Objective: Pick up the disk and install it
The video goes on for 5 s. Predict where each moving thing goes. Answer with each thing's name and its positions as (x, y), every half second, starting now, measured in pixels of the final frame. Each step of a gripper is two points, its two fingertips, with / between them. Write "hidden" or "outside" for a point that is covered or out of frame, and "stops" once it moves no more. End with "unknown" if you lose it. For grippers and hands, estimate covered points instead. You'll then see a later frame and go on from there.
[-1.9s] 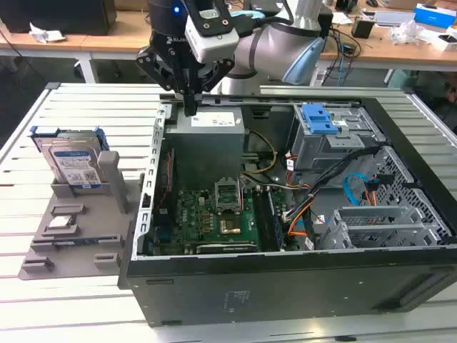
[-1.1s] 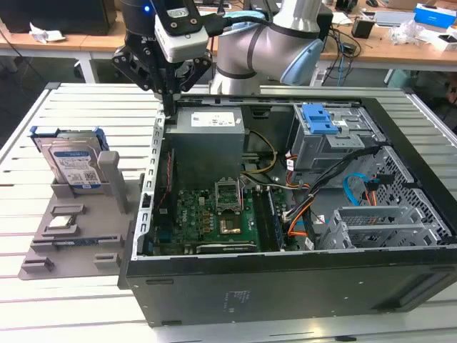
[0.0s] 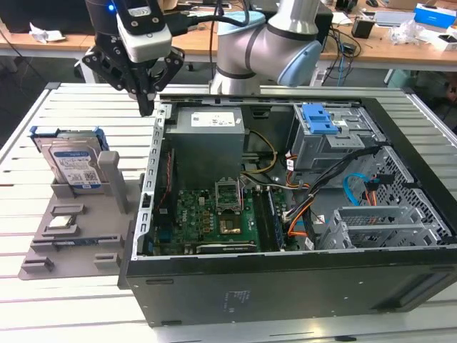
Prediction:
black robot gripper: (144, 116)/(149, 115) (135, 116)/(141, 115) (127, 116)/(133, 115) (119, 116)/(125, 115) (110, 116)/(116, 115) (104, 116)/(110, 115) (95, 116)/(101, 115) (86, 116)/(91, 115) (74, 116)/(79, 115) (62, 116)/(68, 114) (53, 116)/(59, 114)

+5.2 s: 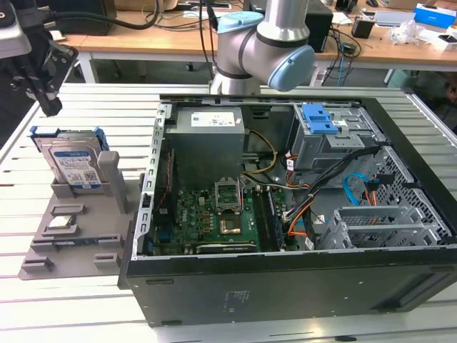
black robot gripper: (50, 116)/(56, 114) (42, 115)/(47, 114) (32, 115)/(38, 114) (22, 115)/(28, 114) (18, 115)/(23, 114) stops

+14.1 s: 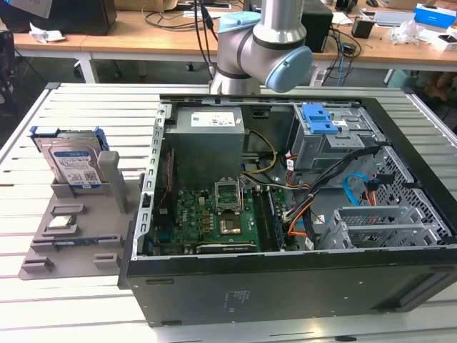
black robot gripper: (10, 116)/(14, 112) (10, 117)/(17, 109) (10, 117)/(20, 106) (10, 117)/(22, 103) (11, 117)/(25, 101) (16, 119)/(29, 102) (20, 120)/(33, 103) (25, 121)/(37, 104) (30, 122)/(41, 106) (37, 129)/(48, 112) (44, 137)/(54, 121)

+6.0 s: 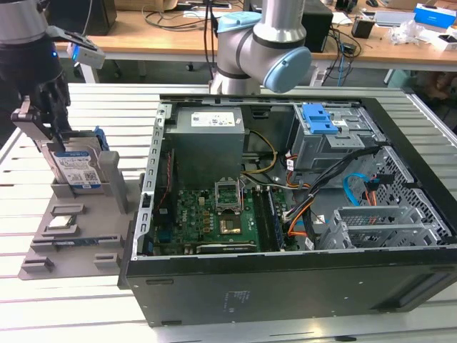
hard disk in blue caddy: (74, 160) (74, 160) (74, 160) (74, 160) (74, 159) (74, 159) (74, 159) (73, 156) (71, 154) (70, 151) (69, 149)
black robot gripper: (59, 152)/(68, 135) (64, 155)/(71, 139) (68, 158)/(75, 143) (70, 160)/(76, 145) (70, 159)/(76, 147) (70, 159)/(75, 149) (70, 159)/(75, 149) (69, 156)/(74, 146) (68, 153)/(73, 143) (66, 150)/(71, 140) (66, 149)/(71, 139)

